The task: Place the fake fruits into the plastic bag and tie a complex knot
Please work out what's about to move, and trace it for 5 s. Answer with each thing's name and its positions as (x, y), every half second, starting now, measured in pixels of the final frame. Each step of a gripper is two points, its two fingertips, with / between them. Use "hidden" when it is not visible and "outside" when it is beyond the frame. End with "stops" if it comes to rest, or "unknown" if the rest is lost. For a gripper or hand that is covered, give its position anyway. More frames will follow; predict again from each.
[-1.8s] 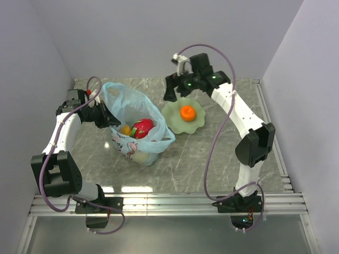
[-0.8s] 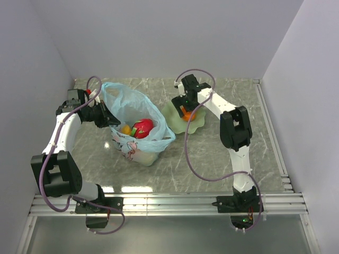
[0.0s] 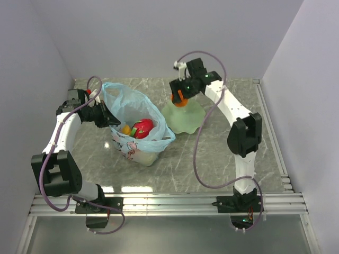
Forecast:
orange fake fruit: (179, 99) (158, 114) (137, 129) (129, 135) (129, 135) (129, 135) (128, 136) (129, 137) (129, 137) (129, 137) hidden
green scalloped plate: (183, 115) (183, 115) (183, 115) (183, 115) (197, 122) (232, 139) (241, 140) stops
robot's left gripper: (120, 122)/(120, 122) (121, 124)/(121, 124) (121, 123)/(121, 123) (121, 123)/(121, 123) (121, 123)/(121, 123) (121, 123)/(121, 123) (120, 125)/(122, 124) (108, 108)/(118, 109) (157, 125)/(159, 138) (166, 142)/(168, 153) (174, 127)/(174, 127)
robot's right gripper: (173, 102)/(185, 96) (133, 114)/(142, 100) (170, 95)/(183, 89) (196, 109)/(209, 109) (204, 119)/(205, 119) (249, 131)/(249, 131) (234, 122)/(247, 121) (186, 117)/(194, 115) (184, 118)/(192, 118) (196, 116)/(207, 116) (200, 113)/(212, 108)

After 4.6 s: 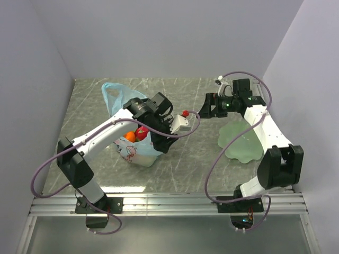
light blue printed plastic bag: (138, 126) (140, 126) (142, 126) (144, 126) (143, 125) (147, 126) (151, 126) (155, 127) (157, 128) (155, 130) (154, 132)
robot's left gripper: (166, 143)/(167, 152) (175, 121)/(175, 121) (176, 98)/(176, 98) (175, 94)/(175, 94) (168, 87)/(172, 93) (150, 102)/(156, 119) (159, 122)/(159, 122) (168, 126)/(168, 126) (174, 127)/(174, 127) (170, 126)/(172, 128) (136, 92)/(148, 98)
robot's right gripper: (197, 116)/(208, 115) (199, 110)/(210, 105) (172, 107)/(181, 95) (157, 114)/(163, 101) (154, 112)/(154, 112) (160, 111)/(160, 111) (174, 108)/(174, 108) (176, 109)/(176, 109) (174, 116)/(180, 117) (165, 115)/(165, 115) (165, 120)/(165, 120)

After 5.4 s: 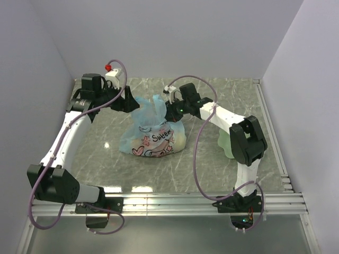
robot's left gripper: (127, 102)/(139, 105) (135, 103)/(135, 103) (134, 105)/(134, 105) (135, 107)/(135, 107) (135, 104)/(135, 104) (131, 112)/(131, 112) (121, 93)/(133, 100) (130, 112)/(139, 120) (135, 118)/(138, 121) (132, 115)/(132, 115) (131, 117)/(131, 117)
robot's right gripper: (165, 120)/(165, 120) (164, 120)/(171, 113) (157, 97)/(165, 81) (137, 112)/(143, 99) (127, 127)/(132, 115) (134, 126)/(134, 126) (139, 130)/(139, 130) (140, 130)/(140, 130) (139, 130)/(139, 130) (131, 129)/(136, 115) (131, 132)/(135, 118)

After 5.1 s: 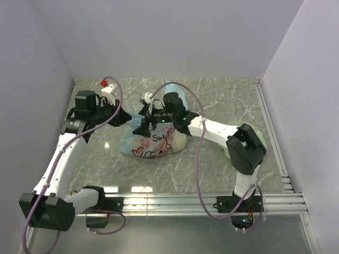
light blue printed plastic bag: (157, 130) (156, 130) (156, 129) (154, 132) (152, 134) (153, 136) (154, 135) (155, 135) (156, 134) (154, 136) (154, 137)
robot's left gripper: (131, 117)/(131, 117) (131, 113)/(131, 113) (131, 113)/(131, 113) (121, 108)/(126, 108) (117, 119)/(128, 122) (131, 120)/(139, 131) (139, 125)/(139, 125) (135, 128)/(135, 128) (135, 126)/(135, 126) (142, 121)/(142, 121) (149, 122)/(149, 122)
robot's right gripper: (133, 132)/(137, 117) (144, 130)/(146, 112) (139, 132)/(141, 120) (143, 135)/(143, 135) (144, 136)/(144, 136) (144, 137)/(144, 137) (144, 142)/(144, 131) (162, 118)/(166, 102) (174, 114)/(180, 107) (162, 115)/(162, 115) (162, 117)/(162, 117)

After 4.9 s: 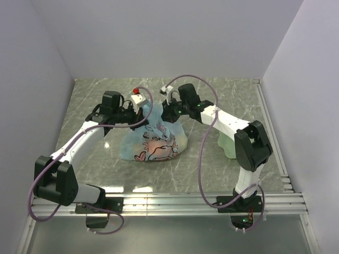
robot's left gripper: (149, 122)/(149, 122) (145, 126)/(146, 127) (120, 89)/(133, 95) (144, 95)/(157, 95) (151, 112)/(164, 106) (161, 110)/(161, 110) (166, 108)/(166, 108) (171, 110)/(171, 110) (157, 96)/(164, 101) (154, 109)/(161, 112) (118, 96)/(128, 100)
robot's right gripper: (160, 119)/(160, 119) (170, 113)/(170, 113) (169, 114)/(169, 114) (168, 114)/(168, 114) (165, 115)/(165, 115) (167, 129)/(175, 114) (167, 125)/(169, 112) (162, 123)/(162, 122) (164, 121)/(164, 121) stops

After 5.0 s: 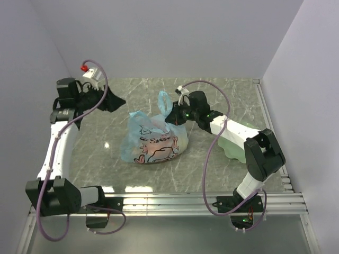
robot's left gripper: (116, 97)/(126, 101) (126, 119)/(133, 130) (146, 120)/(146, 120) (155, 120)/(155, 120) (137, 112)/(142, 122) (135, 122)/(138, 126) (154, 124)/(154, 124) (153, 125)/(154, 128) (144, 113)/(148, 124) (138, 115)/(144, 125) (152, 122)/(152, 122)
robot's right gripper: (165, 120)/(165, 120) (163, 120)/(163, 120) (156, 123)/(156, 123) (157, 129)/(158, 128) (161, 127)/(161, 127) (159, 127)/(159, 127) (157, 129)/(158, 126) (166, 124)/(167, 122) (165, 122)/(165, 122) (165, 120)/(165, 120) (162, 123)/(162, 123)

